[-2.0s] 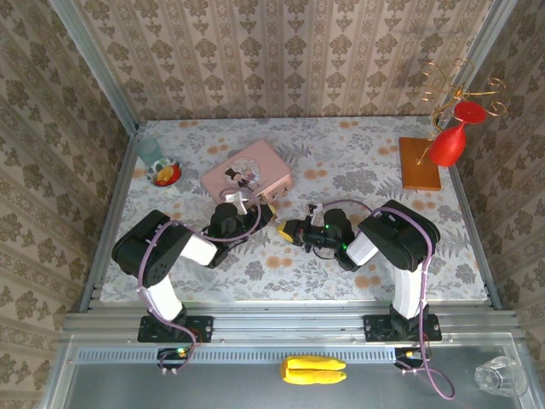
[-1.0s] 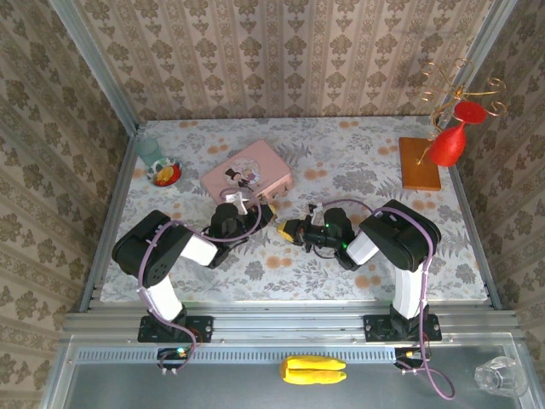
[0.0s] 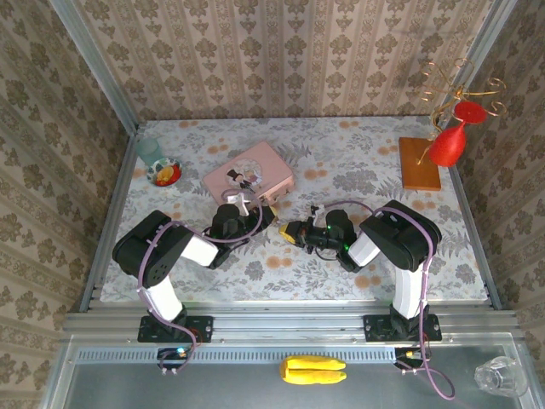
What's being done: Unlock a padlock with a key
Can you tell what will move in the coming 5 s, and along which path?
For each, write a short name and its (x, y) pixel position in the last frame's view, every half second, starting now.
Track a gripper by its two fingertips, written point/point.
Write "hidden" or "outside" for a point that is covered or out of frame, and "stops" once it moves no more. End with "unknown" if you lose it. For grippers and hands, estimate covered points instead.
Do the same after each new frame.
pink suitcase box: (249, 180) (249, 180) (250, 180) (250, 180) (251, 180) (252, 180) (252, 178) (252, 180) (254, 186) stops
robot's left gripper: (276, 209)/(277, 208) (276, 209)/(277, 208) (276, 209)/(278, 208) (277, 208)/(278, 207) (278, 207)/(279, 206) (280, 207)/(281, 206) (280, 206)/(281, 205) (279, 203)/(281, 202) (282, 215)/(283, 214) (280, 220)/(281, 219) (279, 219)/(281, 218)
robot's right gripper: (282, 228)/(282, 228) (281, 227)/(281, 227) (282, 226)/(282, 226) (282, 225)/(282, 225) (283, 223)/(283, 224) (282, 221)/(282, 221) (281, 220)/(282, 220) (281, 215)/(282, 217) (288, 219)/(293, 225) (291, 233)/(301, 231) (284, 243)/(295, 234)

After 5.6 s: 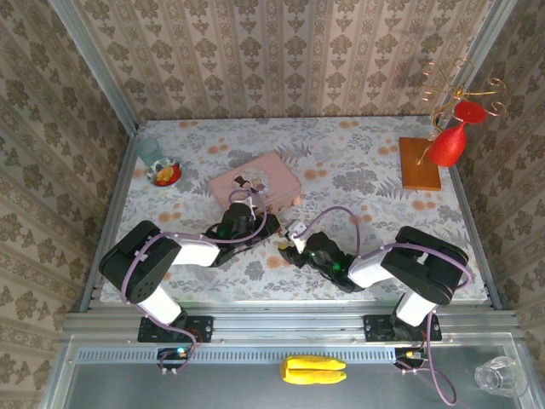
robot's left gripper: (280, 220)/(281, 219) (280, 220)/(281, 219) (279, 219)/(281, 218) (279, 219)/(281, 218) (280, 218)/(281, 217) (280, 219)/(281, 218) (277, 223)/(280, 222) (269, 219)/(277, 215) (263, 214)/(272, 210) (239, 204)/(251, 202) (203, 212)/(215, 207)
robot's right gripper: (283, 242)/(293, 232) (280, 240)/(290, 231) (283, 234)/(290, 229) (280, 232)/(285, 228) (282, 231)/(283, 230) (281, 232)/(281, 232) (278, 236)/(279, 236) (281, 238)/(282, 238) (283, 239)/(288, 238) (282, 228)/(290, 226) (280, 221)/(288, 219)

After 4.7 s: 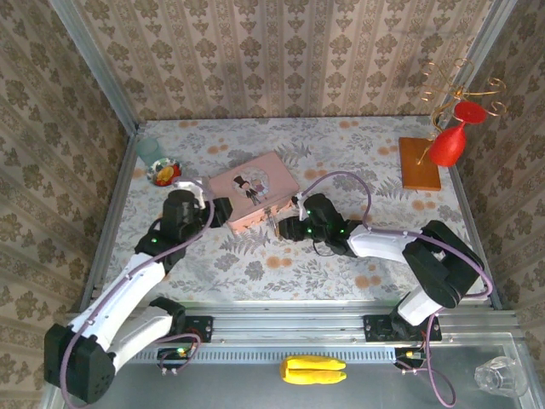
brass padlock: (275, 228) (273, 229) (270, 229) (268, 230) (267, 231) (265, 230) (265, 230) (267, 228) (270, 224) (275, 221) (279, 217)
small silver key: (279, 239) (275, 240) (270, 241) (266, 241) (265, 241) (262, 240) (262, 239) (262, 237) (264, 233) (267, 229) (271, 225)
robot's left gripper: (215, 201)/(228, 199) (206, 212)/(218, 208) (210, 212)/(221, 208) (212, 214)/(223, 209) (212, 212)/(222, 207) (213, 212)/(223, 207) (214, 213)/(224, 208) (217, 214)/(226, 209) (220, 212)/(228, 207) (222, 211)/(229, 207) (224, 209)/(231, 205)
robot's right gripper: (281, 224)/(289, 222) (277, 220)/(285, 219) (275, 219)/(281, 218) (272, 218)/(278, 218) (269, 216)/(274, 216) (268, 214)/(271, 215) (272, 214)/(273, 214) (275, 212)/(275, 213) (277, 210)/(277, 211) (283, 206)/(284, 206) (290, 206)/(291, 206)

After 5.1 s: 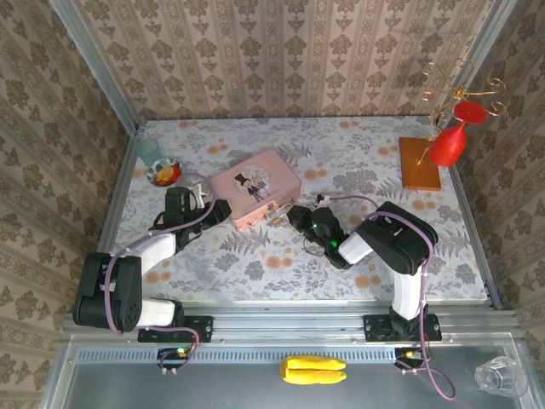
pink suitcase box: (256, 188) (256, 188) (278, 175) (318, 162) (321, 162) (324, 161) stops
brass padlock: (280, 216) (286, 214) (310, 228) (324, 246) (318, 253) (311, 259) (304, 262) (301, 261) stops
small silver key: (272, 224) (278, 222) (305, 236) (320, 255) (315, 262) (310, 270) (306, 274) stops
robot's left gripper: (224, 209)/(231, 205) (224, 203)/(232, 200) (243, 184)/(252, 182) (282, 168)/(291, 168) (293, 181)/(306, 184) (227, 212)/(241, 211) (211, 219)/(223, 217) (208, 218)/(221, 216) (201, 214)/(214, 211) (175, 206)/(201, 198) (169, 203)/(198, 197)
robot's right gripper: (291, 207)/(292, 207) (297, 204)/(297, 205) (316, 214)/(317, 214) (330, 233)/(330, 233) (328, 236)/(328, 236) (313, 249)/(314, 249) (301, 245)/(302, 245) (299, 245)/(304, 244) (306, 232)/(315, 230) (335, 209)/(363, 206) (353, 222)/(387, 217)

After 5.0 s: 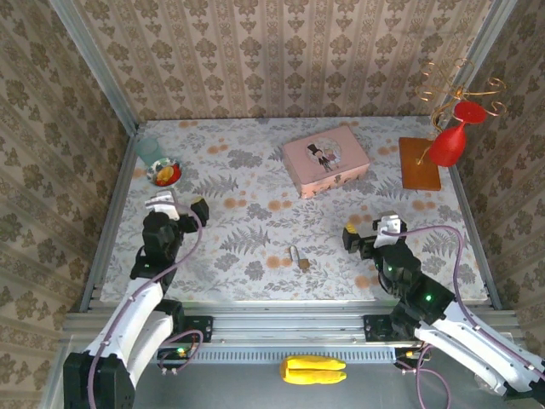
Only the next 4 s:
robot's left gripper: (169, 203)/(198, 197) (164, 200)/(196, 198) (163, 198)/(194, 199) (163, 189)/(192, 188) stops
robot's right gripper: (353, 222)/(388, 217) (366, 214)/(400, 210) (365, 209)/(399, 206) (358, 203)/(389, 199) (358, 191)/(388, 186) (365, 189)/(394, 188) stops

